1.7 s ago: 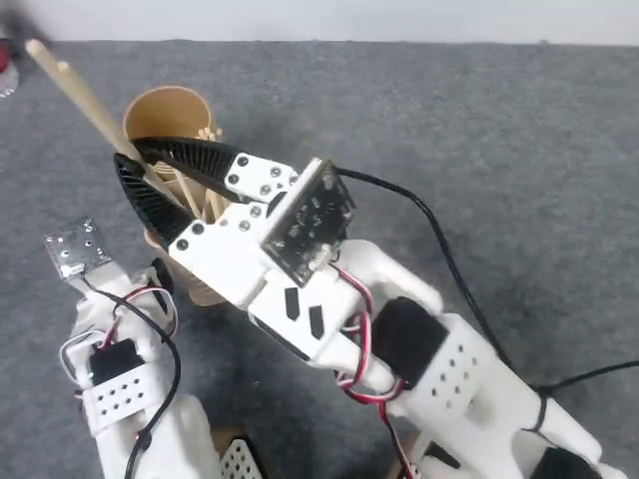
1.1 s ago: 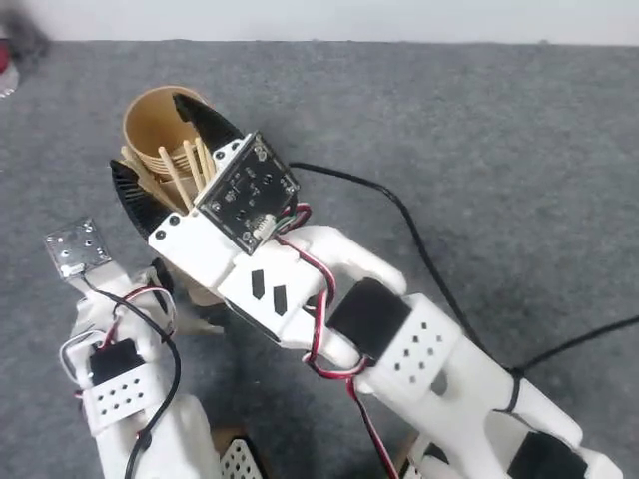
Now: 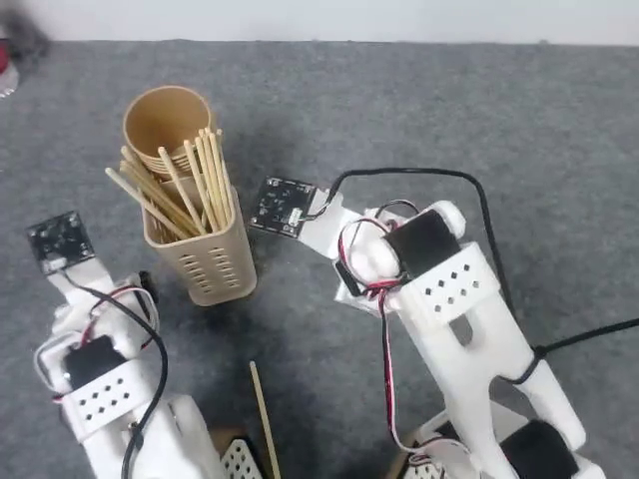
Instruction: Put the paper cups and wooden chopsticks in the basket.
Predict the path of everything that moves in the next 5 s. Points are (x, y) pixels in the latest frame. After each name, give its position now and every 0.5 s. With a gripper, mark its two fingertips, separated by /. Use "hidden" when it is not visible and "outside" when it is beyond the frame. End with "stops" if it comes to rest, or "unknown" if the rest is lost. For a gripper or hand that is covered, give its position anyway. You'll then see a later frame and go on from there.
wooden chopstick: (268, 433) (268, 433) (268, 433) (268, 433) (268, 433) (268, 433) (268, 433) (269, 433) (277, 435) (288, 437) (317, 382)
left gripper: (124, 282)/(146, 272) (125, 292)/(150, 283) (123, 305)/(154, 298) (164, 325)/(187, 345) (215, 340)/(223, 375) (245, 357)/(232, 386) (272, 379)/(246, 401) (270, 384)/(249, 400) (270, 389)/(258, 397) (280, 383)/(272, 387) (285, 329)/(279, 334)
right gripper: (321, 253)/(348, 224) (396, 251)/(424, 225) (443, 247)/(471, 225) (448, 255)/(477, 239) (450, 261)/(480, 249) (449, 261)/(479, 249) (449, 261)/(479, 249) (454, 260)/(484, 249) stops

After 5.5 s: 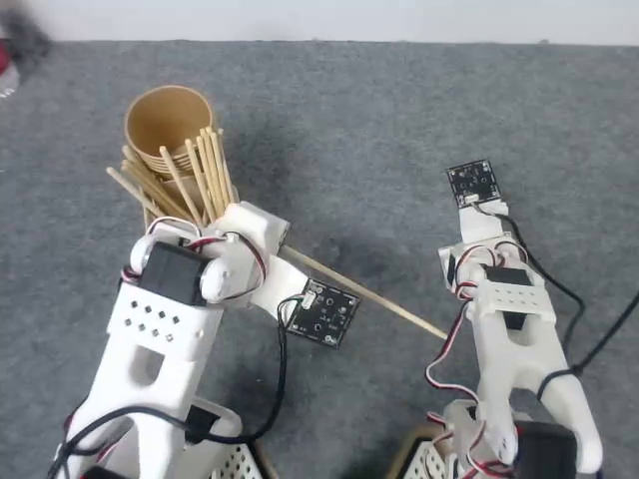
wooden chopstick: (357, 289) (305, 90) (188, 99) (129, 119) (153, 158) (178, 196) (179, 206) stops
left gripper: (284, 246)/(280, 252) (208, 99)/(208, 108) (170, 130)/(176, 131) (152, 154)/(165, 151) (163, 166)/(186, 163) (175, 178)/(207, 175) (163, 181)/(199, 176) (17, 202)/(60, 178) (94, 230)/(99, 229) (124, 238)/(164, 231) (145, 229)/(166, 226)
right gripper: (456, 259)/(486, 249) (494, 258)/(525, 259) (495, 258)/(526, 260) (496, 258)/(527, 260) (496, 258)/(527, 260) (496, 258)/(527, 260) (496, 258)/(527, 260) (495, 258)/(526, 260) (442, 193)/(479, 190) (458, 238)/(497, 231) (440, 266)/(463, 263)

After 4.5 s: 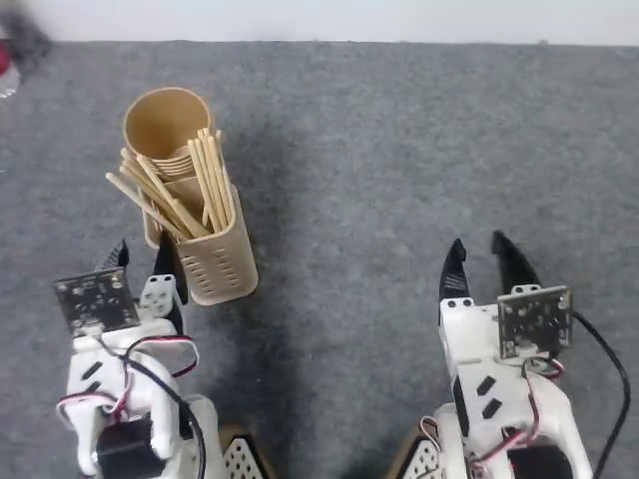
beige plastic basket: (199, 220) (199, 220) (196, 223) (196, 223) (199, 218) (200, 217) (200, 217) (201, 215) (205, 210) (221, 205) (236, 199)
stack of brown paper cups: (172, 143) (172, 143) (168, 148) (167, 148) (170, 143) (172, 141) (172, 141) (178, 141) (191, 141) (229, 147) (273, 156)
wooden chopstick: (178, 209) (178, 209) (175, 216) (173, 216) (176, 210) (177, 208) (177, 208) (180, 207) (184, 207) (204, 211) (227, 213)
wooden chopstick: (160, 219) (161, 221) (158, 230) (159, 233) (165, 229) (168, 228) (168, 228) (170, 225) (176, 219) (197, 214) (219, 209)
bundle of wooden chopsticks: (200, 196) (200, 197) (196, 204) (196, 203) (199, 196) (201, 193) (201, 193) (202, 194) (206, 196) (223, 206) (242, 215)
left gripper: (124, 238)/(164, 231) (145, 229)/(166, 226) (138, 239)/(157, 236) (105, 222)/(143, 214) (67, 178)/(132, 163) (68, 139)/(140, 124) (94, 126)/(157, 115) (119, 134)/(167, 128) (147, 124)/(173, 129) (195, 125)/(205, 137) (239, 137)/(246, 148)
right gripper: (458, 238)/(497, 231) (440, 266)/(463, 263) (432, 278)/(449, 277) (437, 275)/(454, 274) (446, 270)/(462, 268) (456, 248)/(472, 245) (461, 233)/(478, 228) (458, 241)/(475, 238) (454, 246)/(471, 242) (450, 250)/(467, 246) (449, 251)/(466, 247)

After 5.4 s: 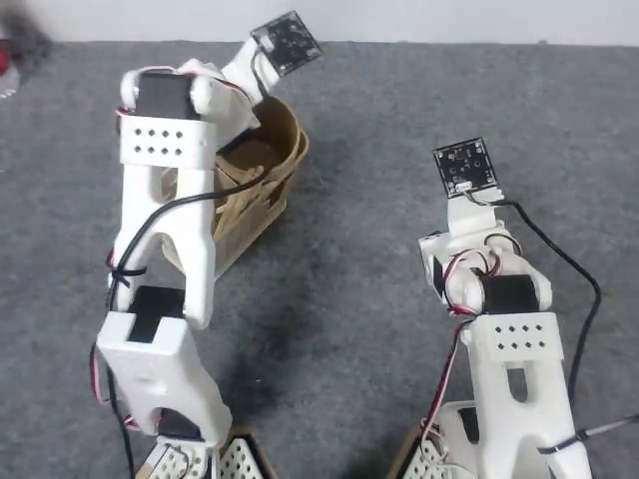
beige plastic basket: (222, 199) (210, 195) (203, 194) (203, 194) (203, 194) (207, 192) (214, 192) (222, 197) (232, 194) (268, 186) (323, 171)
stack of brown paper cups: (253, 152) (236, 140) (226, 134) (226, 134) (226, 134) (227, 134) (235, 136) (248, 144) (263, 153) (308, 169) (365, 155)
wooden chopstick: (207, 205) (191, 187) (182, 177) (182, 177) (182, 177) (183, 174) (187, 173) (195, 180) (205, 179) (248, 170) (303, 159)
wooden chopstick: (199, 202) (185, 186) (177, 177) (177, 177) (177, 177) (178, 173) (180, 173) (185, 180) (194, 180) (236, 168) (294, 161)
bundle of wooden chopsticks: (221, 210) (208, 195) (200, 186) (200, 186) (200, 186) (200, 184) (203, 184) (212, 191) (221, 196) (248, 194) (303, 182)
left gripper: (219, 132)/(228, 145) (201, 98)/(251, 109) (138, 69)/(219, 62) (58, 109)/(147, 75) (79, 194)/(159, 156) (125, 199)/(192, 163) (137, 200)/(195, 164) (138, 205)/(196, 170) (152, 202)/(211, 166) (185, 193)/(249, 162) (192, 180)/(261, 147)
right gripper: (449, 251)/(466, 247) (443, 251)/(460, 247) (433, 228)/(454, 221) (385, 166)/(415, 152) (297, 129)/(330, 108) (250, 132)/(277, 111) (253, 134)/(272, 119) (264, 140)/(277, 129) (282, 144)/(294, 133) (334, 160)/(346, 150) (393, 148)/(405, 138)

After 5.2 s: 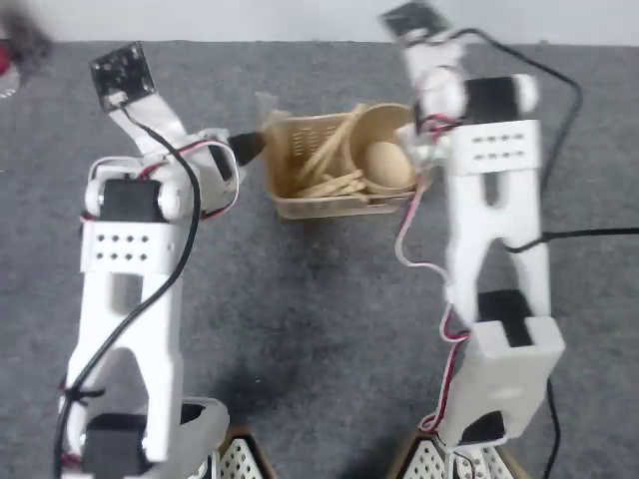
beige plastic basket: (345, 165) (357, 198) (340, 180) (333, 175) (330, 173) (330, 173) (330, 173) (318, 181) (313, 178) stops
stack of brown paper cups: (387, 150) (417, 170) (381, 143) (371, 132) (366, 126) (366, 126) (366, 126) (354, 136) (346, 129) stops
wooden chopstick: (326, 155) (346, 186) (321, 166) (314, 157) (313, 151) (313, 151) (313, 151) (289, 160) (284, 154) stops
wooden chopstick: (318, 158) (340, 187) (316, 169) (310, 158) (308, 150) (308, 150) (308, 150) (279, 160) (273, 153) stops
bundle of wooden chopsticks: (326, 178) (353, 214) (329, 187) (320, 174) (318, 167) (318, 167) (318, 167) (304, 177) (303, 169) stops
left gripper: (195, 175)/(266, 141) (208, 162)/(275, 141) (190, 168)/(256, 145) (162, 173)/(226, 149) (170, 167)/(233, 140) (211, 111)/(279, 76) (275, 95)/(349, 63) (277, 92)/(345, 70) (270, 80)/(346, 53) (149, 47)/(238, 15) (134, 165)/(201, 143)
right gripper: (416, 143)/(428, 134) (436, 147)/(448, 138) (407, 134)/(419, 125) (414, 121)/(441, 107) (451, 117)/(490, 99) (468, 172)/(491, 163) (421, 198)/(441, 190) (412, 208)/(430, 212) (460, 170)/(482, 162) (474, 132)/(498, 127) (435, 100)/(457, 93)

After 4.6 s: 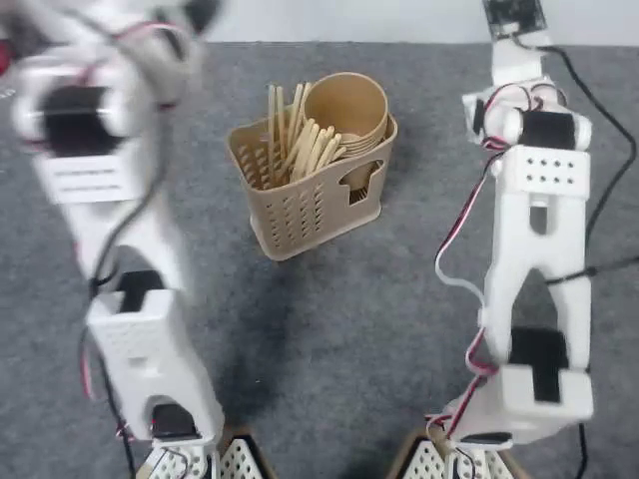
beige plastic basket: (313, 178) (313, 178) (314, 178) (313, 181) (308, 192) (310, 200) (318, 203) stops
stack of brown paper cups: (346, 129) (346, 129) (347, 130) (346, 135) (337, 155) (343, 170) (359, 174) stops
wooden chopstick: (284, 154) (284, 154) (285, 155) (285, 157) (280, 166) (286, 171) (299, 171) stops
wooden chopstick: (273, 153) (273, 153) (273, 154) (272, 156) (266, 163) (272, 167) (287, 167) stops
bundle of wooden chopsticks: (303, 169) (303, 169) (304, 171) (302, 175) (292, 187) (293, 195) (304, 195) stops
left gripper: (125, 40)/(217, 8) (137, 197)/(197, 177) (176, 216)/(221, 207) (207, 229)/(237, 228) (202, 217)/(224, 208) (191, 201)/(215, 188) (131, 168)/(165, 157) (86, 173)/(118, 163) (138, 238)/(166, 232) (164, 269)/(186, 265) (190, 299)/(206, 298)
right gripper: (477, 125)/(501, 120) (424, 94)/(446, 86) (404, 103)/(424, 94) (387, 115)/(405, 105) (381, 141)/(400, 128) (409, 143)/(430, 131) (479, 137)/(503, 131) (503, 195)/(528, 194) (483, 261)/(505, 260) (471, 291)/(491, 291) (460, 321)/(476, 322)

